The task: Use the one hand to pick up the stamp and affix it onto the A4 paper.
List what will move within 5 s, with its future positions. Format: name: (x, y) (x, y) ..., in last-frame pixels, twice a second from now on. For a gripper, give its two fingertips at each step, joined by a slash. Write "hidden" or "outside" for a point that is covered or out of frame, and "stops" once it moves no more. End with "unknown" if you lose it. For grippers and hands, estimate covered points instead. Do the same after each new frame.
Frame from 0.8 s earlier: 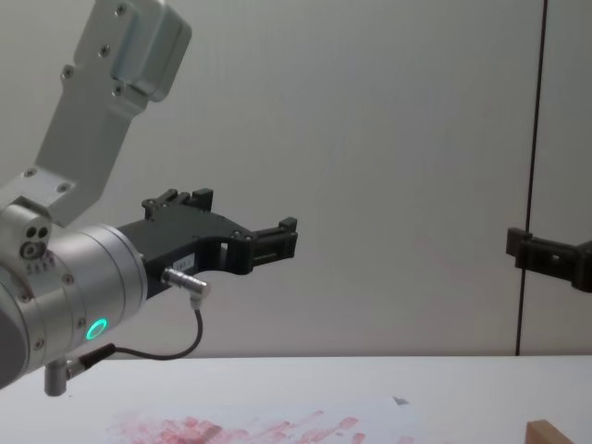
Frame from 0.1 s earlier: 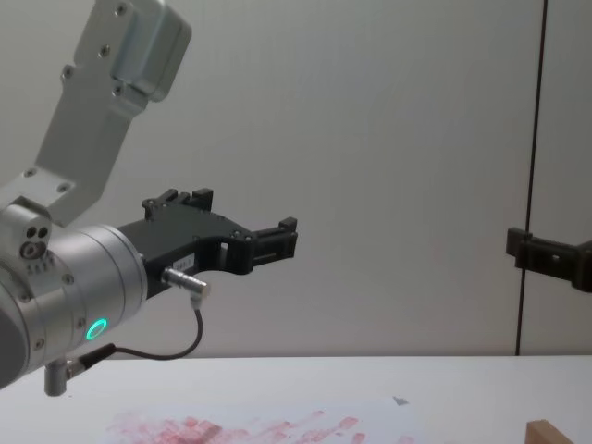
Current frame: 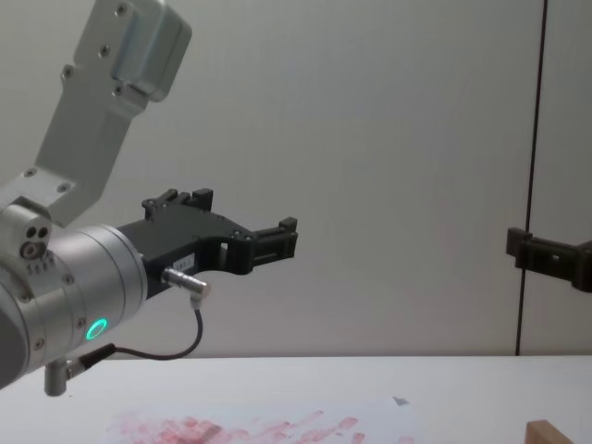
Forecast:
wooden block stamp: (551, 442) (551, 442) (551, 442) (551, 442) (551, 442) (551, 442) (551, 442) (551, 442) (553, 442) (536, 420) (491, 397)
right gripper: (513, 241)/(590, 216) (513, 241)/(590, 217) (536, 297)/(590, 272) (524, 337)/(590, 314) (515, 381)/(590, 356) (518, 414)/(590, 389) (524, 434)/(590, 413) (533, 440)/(589, 427) (546, 442)/(585, 440) (534, 427)/(559, 422) (488, 407)/(515, 397)

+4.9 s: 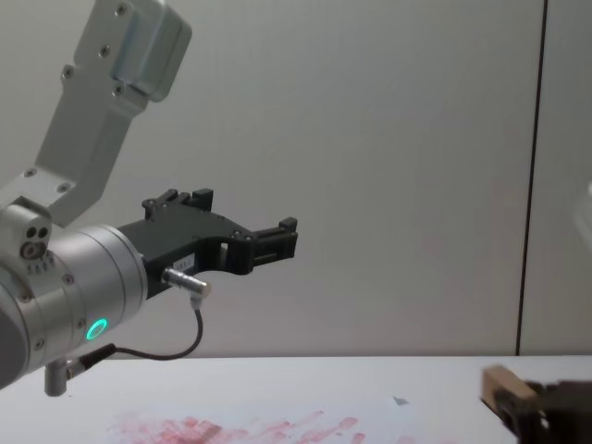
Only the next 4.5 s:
wooden block stamp: (508, 393) (425, 415) (342, 437) hidden (335, 417) (413, 358) (529, 382) (575, 410) (574, 427) (566, 442)
right gripper: (504, 403)/(531, 392) (422, 424)/(450, 414) (340, 442)/(368, 437) outside (330, 431)/(359, 425) (408, 373)/(434, 366) (526, 398)/(554, 391) (574, 426)/(589, 419) (573, 437)/(590, 433) (563, 442)/(590, 442)

